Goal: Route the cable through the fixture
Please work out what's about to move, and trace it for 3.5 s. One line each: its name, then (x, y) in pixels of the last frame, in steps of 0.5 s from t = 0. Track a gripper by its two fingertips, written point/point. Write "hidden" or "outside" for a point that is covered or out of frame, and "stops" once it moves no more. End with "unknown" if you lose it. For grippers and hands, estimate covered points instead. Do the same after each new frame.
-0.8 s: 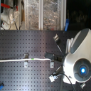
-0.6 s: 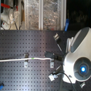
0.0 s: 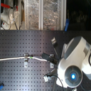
white cable with green tape: (25, 58) (25, 58) (24, 58) (24, 59) (23, 59) stops
robot's right gripper: (60, 61)/(60, 60) (59, 60)/(59, 59) (54, 59)/(54, 59) (50, 59)/(50, 58) (49, 60)/(49, 59) (49, 61)/(49, 60) (48, 61)/(48, 60) (48, 60)/(48, 59)

